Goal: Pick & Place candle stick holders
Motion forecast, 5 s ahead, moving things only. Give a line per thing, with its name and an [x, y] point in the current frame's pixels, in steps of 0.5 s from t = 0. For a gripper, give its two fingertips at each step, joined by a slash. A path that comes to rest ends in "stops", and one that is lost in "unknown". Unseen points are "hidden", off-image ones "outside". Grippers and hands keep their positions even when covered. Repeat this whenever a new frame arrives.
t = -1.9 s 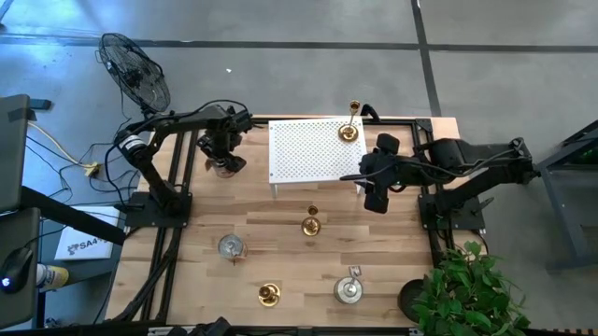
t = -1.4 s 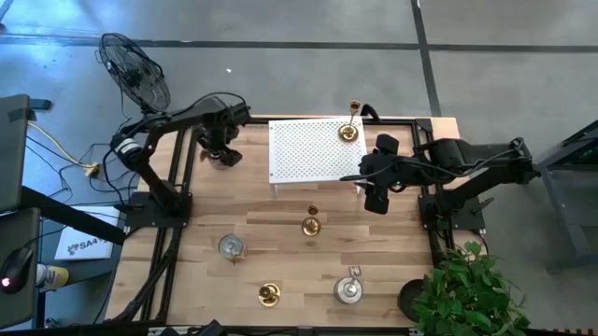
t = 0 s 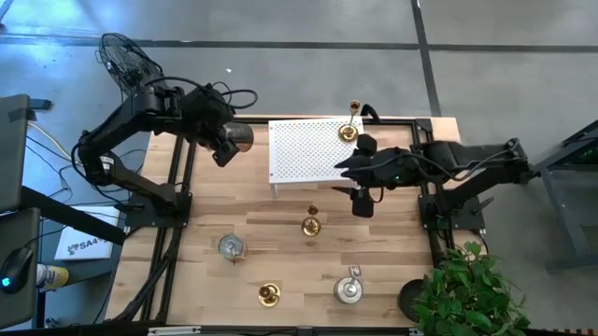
glass candle jar with metal lid: [236, 135] [236, 135] [236, 134] [235, 133] [235, 132] [235, 132] [235, 133] [238, 135] [255, 145] [271, 157] [280, 168]
robot's left gripper: [225, 130]/[238, 149] [225, 130]/[239, 148] [224, 129]/[238, 147] [224, 129]/[238, 147] [223, 126]/[238, 144] [224, 127]/[238, 145] [224, 127]/[238, 146] [225, 129]/[238, 147] [248, 138]/[258, 158] [269, 148]/[275, 171] [275, 157]/[280, 181]
robot's right gripper: [332, 188]/[334, 169] [330, 198]/[329, 176] [330, 198]/[329, 176] [329, 189]/[328, 167] [328, 197]/[326, 175] [329, 210]/[325, 188] [328, 205]/[327, 173] [329, 205]/[327, 173] [327, 205]/[326, 173] [316, 200]/[317, 167] [300, 198]/[303, 166]

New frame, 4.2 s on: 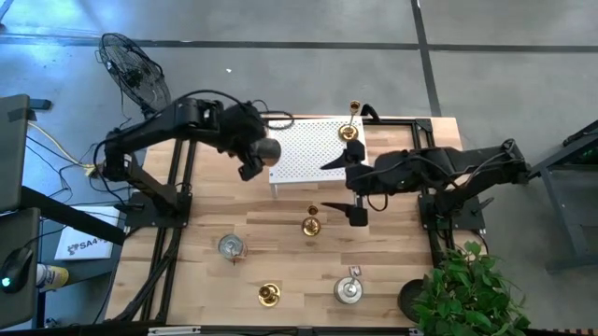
glass candle jar with metal lid: [265, 150] [275, 162] [284, 173] [287, 182] [286, 190] stops
robot's left gripper: [256, 143]/[264, 165] [273, 152]/[278, 176] [278, 162]/[282, 186] [280, 174]/[282, 198] [279, 179]/[281, 204] [280, 179]/[282, 204] [281, 180]/[282, 204] stops
robot's right gripper: [321, 202]/[320, 169] [311, 192]/[314, 159] [297, 204]/[298, 172] [298, 208]/[299, 176] [299, 190]/[306, 159] [298, 204]/[299, 172] [291, 209]/[291, 179] [286, 210]/[285, 180] [285, 209]/[284, 184] stops

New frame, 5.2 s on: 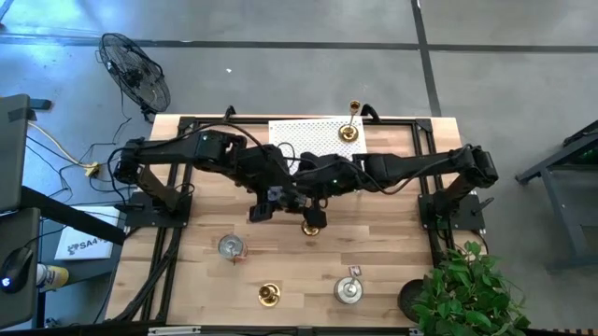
glass candle jar with metal lid: [285, 195] [289, 191] [310, 169] [348, 158] [385, 148] [411, 141] [394, 152] [377, 162] [370, 158] [363, 155] [357, 155]
robot's left gripper: [283, 181]/[283, 206] [278, 165]/[276, 193] [253, 147]/[255, 175] [248, 144]/[252, 172] [249, 144]/[252, 172] [246, 132]/[254, 159] [249, 131]/[258, 158] [257, 137]/[264, 164] stops
robot's right gripper: [286, 211]/[285, 186] [291, 205]/[290, 181] [317, 186]/[321, 161] [355, 164]/[366, 141] [372, 168]/[381, 145] [413, 158]/[421, 136] [382, 178]/[387, 154] [372, 175]/[378, 153] [364, 170]/[371, 150] [356, 167]/[363, 149] [349, 166]/[356, 148]

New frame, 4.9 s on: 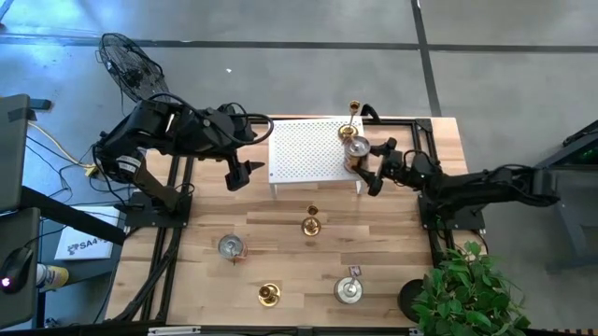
robot's left gripper: [257, 136]/[264, 163] [257, 136]/[264, 163] [258, 140]/[265, 167] [258, 140]/[266, 167] [258, 141]/[265, 167] [258, 144]/[265, 170] [261, 159]/[265, 184] [273, 168]/[278, 193] [287, 194]/[289, 218] [286, 203]/[287, 226] [283, 208]/[285, 232]
robot's right gripper: [350, 165]/[358, 148] [348, 166]/[356, 147] [348, 169]/[356, 149] [350, 169]/[357, 149] [358, 168]/[366, 148] [367, 171]/[375, 152] [375, 190]/[373, 169] [371, 213]/[367, 190] [363, 218]/[361, 196] [338, 226]/[337, 203] [319, 229]/[320, 206]

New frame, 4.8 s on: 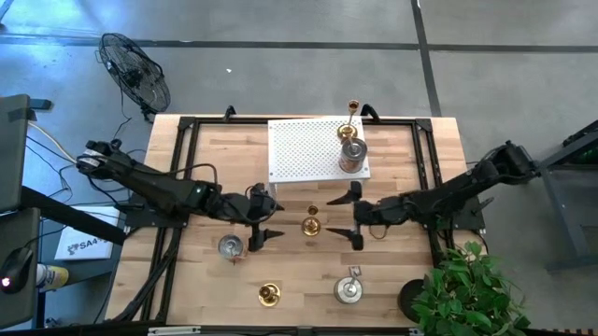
robot's left gripper: [285, 210]/[285, 233] [284, 208]/[286, 233] [283, 209]/[285, 233] [285, 210]/[287, 234] [288, 206]/[292, 230] [289, 204]/[294, 227] [290, 207]/[294, 231] [290, 208]/[294, 231] [290, 207]/[294, 231] [305, 205]/[311, 227] [309, 202]/[314, 222]
robot's right gripper: [325, 228]/[325, 205] [314, 230]/[314, 206] [312, 227]/[312, 205] [311, 222]/[311, 205] [311, 221]/[311, 207] [311, 218]/[311, 210] [311, 215]/[311, 214] [312, 219]/[312, 219] [312, 222]/[311, 213] stops

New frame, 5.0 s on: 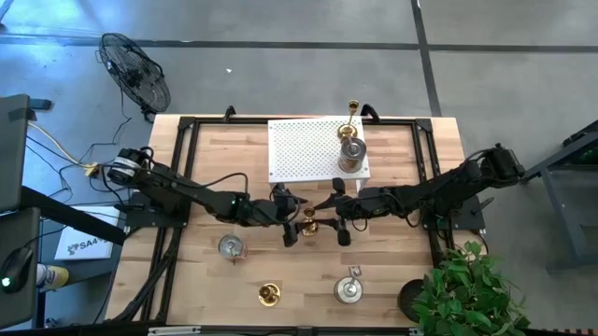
brass candlestick holder: [309, 222] [309, 222] [309, 222] [309, 222] [306, 211] [296, 155] [299, 116] [315, 111] [320, 118] [323, 118] [326, 120]
robot's left gripper: [309, 202]/[314, 222] [311, 209]/[313, 218] [312, 210]/[313, 216] [311, 210]/[312, 217] [304, 203]/[305, 209] [293, 150]/[295, 158] [297, 88]/[300, 94] [317, 87]/[320, 91] [322, 95]/[325, 98] [327, 99]/[330, 103] [327, 109]/[327, 110]
robot's right gripper: [311, 221]/[311, 210] [311, 220]/[311, 210] [311, 220]/[311, 210] [312, 218]/[312, 207] [324, 216]/[326, 205] [341, 219]/[343, 208] stops

